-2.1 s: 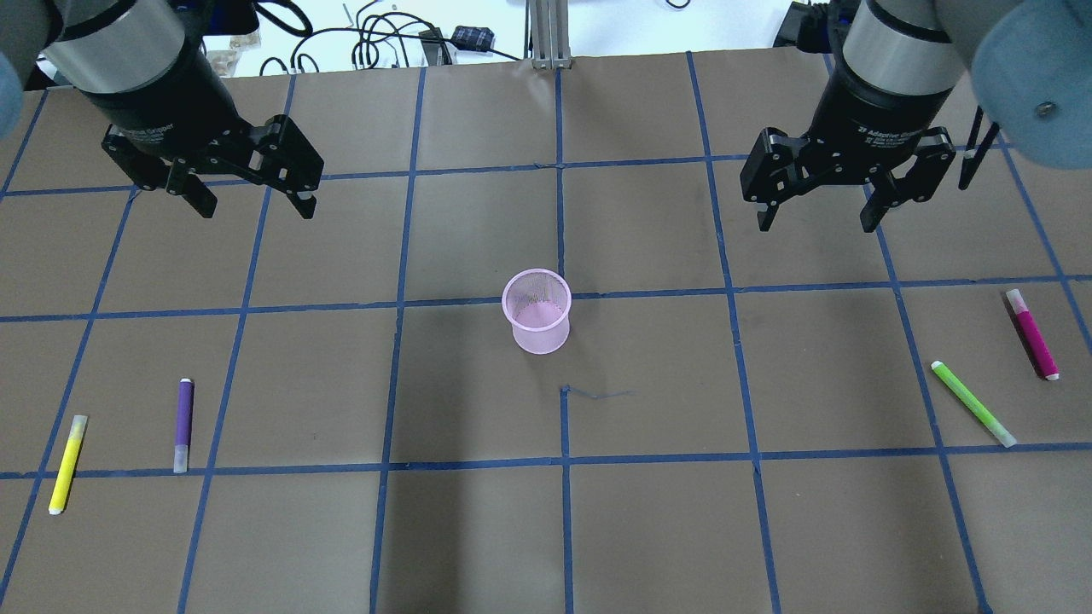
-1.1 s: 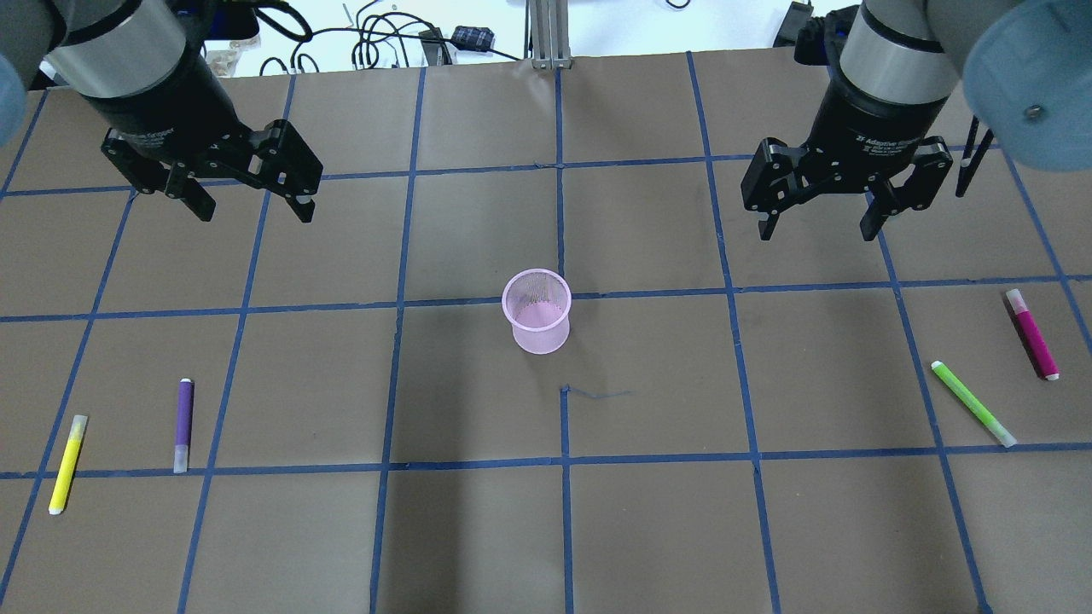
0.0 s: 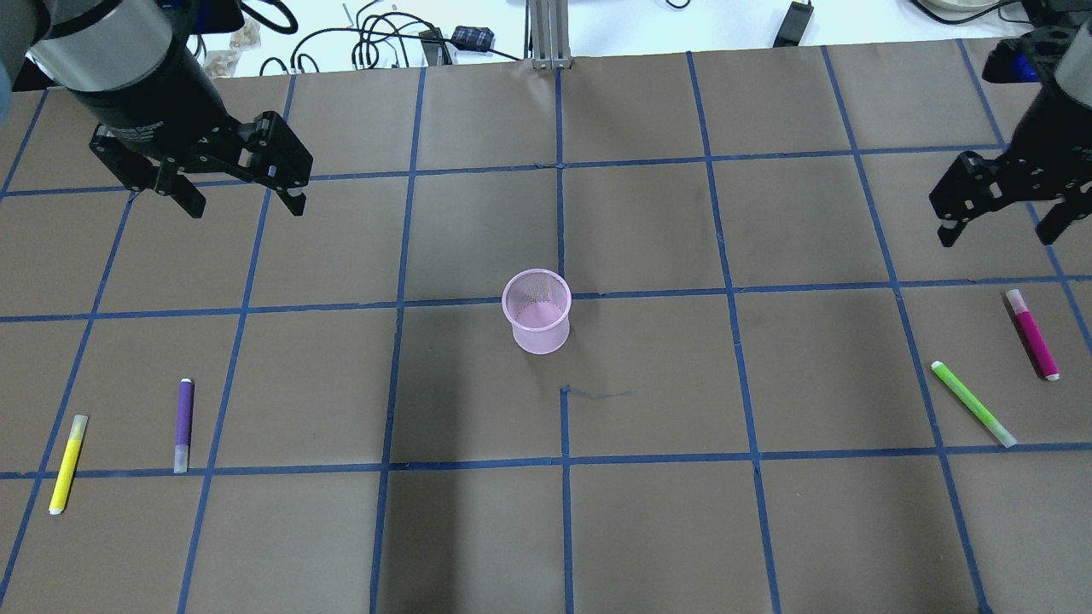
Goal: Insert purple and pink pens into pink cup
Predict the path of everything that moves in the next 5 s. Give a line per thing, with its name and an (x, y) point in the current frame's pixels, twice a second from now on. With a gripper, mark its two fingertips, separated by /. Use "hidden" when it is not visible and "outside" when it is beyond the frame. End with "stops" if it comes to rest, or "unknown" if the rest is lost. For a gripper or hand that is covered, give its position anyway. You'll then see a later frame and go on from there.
pink pen: (1032, 334) (1032, 334) (1032, 334) (1032, 334) (1032, 334) (1030, 334) (1047, 323) (1059, 297) (898, 245) (747, 232) (665, 246)
robot's left gripper: (207, 210)/(298, 207) (191, 258)/(278, 245) (158, 341)/(236, 322) (138, 343)/(206, 328) (133, 359)/(197, 343) (135, 377)/(196, 360) (141, 381)/(201, 363) (149, 400)/(207, 381) (161, 400)/(197, 389) (170, 397)/(192, 390) (174, 385)/(185, 382)
robot's right gripper: (944, 240)/(1037, 239) (1068, 286)/outside (1060, 325)/outside (1029, 344)/outside (1016, 353)/(1076, 357) (1015, 356)/(1065, 362) (1036, 361)/(1049, 362) (1074, 321)/(1088, 321) (903, 274)/(916, 271) (768, 254)/(778, 245) (690, 266)/(697, 253)

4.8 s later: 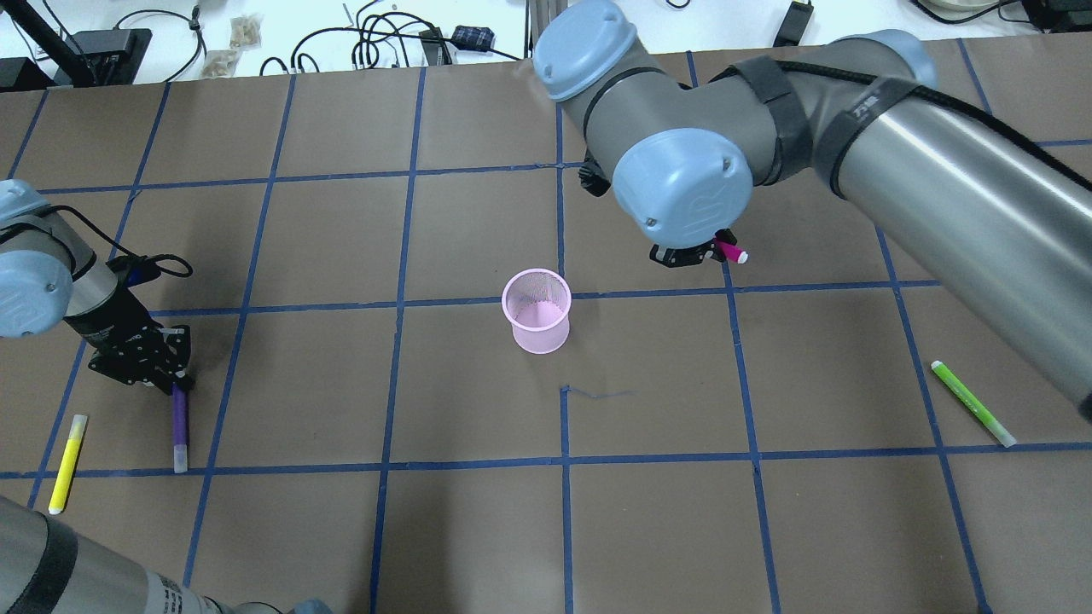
purple pen: (179, 425) (176, 412) (166, 384) (155, 353) (146, 323) (153, 294) (182, 269) (289, 257) (395, 246) (490, 232) (524, 238)
pink pen: (700, 239) (607, 259) (583, 277) (567, 294) (552, 309) (544, 312) stops
robot's left gripper: (172, 390)/(188, 385) (173, 379)/(184, 376) (149, 342)/(160, 339) (143, 303)/(155, 299) (142, 278)/(155, 275) (163, 237)/(177, 235) (147, 211)/(163, 210) (238, 180)/(254, 179) (400, 181)/(416, 182) (483, 180)/(497, 180) (516, 186)/(529, 187)
robot's right gripper: (720, 257)/(728, 245) (634, 274)/(637, 261) (595, 294)/(596, 280) (597, 308)/(597, 295) (593, 318)/(593, 305) (587, 327)/(588, 290) (603, 305)/(613, 234) (726, 230)/(773, 168) (806, 203)/(888, 169) (774, 198)/(863, 187) (776, 204)/(871, 207)

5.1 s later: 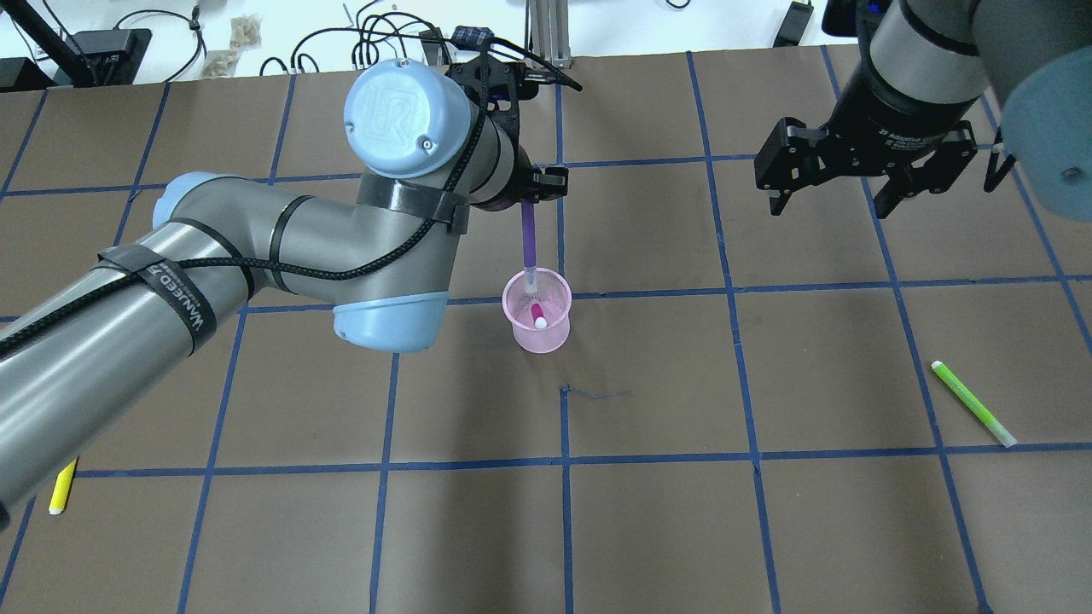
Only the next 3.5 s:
purple pen: (529, 242) (535, 256) (530, 271) (532, 282) (536, 291) stops
robot's left gripper: (521, 192)/(534, 192) (530, 207)/(543, 208) (525, 226)/(538, 228) (525, 227)/(538, 229) (504, 221)/(553, 226) (448, 173)/(519, 185) (314, 175)/(395, 183) (229, 182)/(315, 186)
robot's right gripper: (776, 207)/(872, 211) (776, 212)/(873, 216) (774, 213)/(871, 218) (774, 219)/(871, 224) (776, 221)/(872, 226) stops

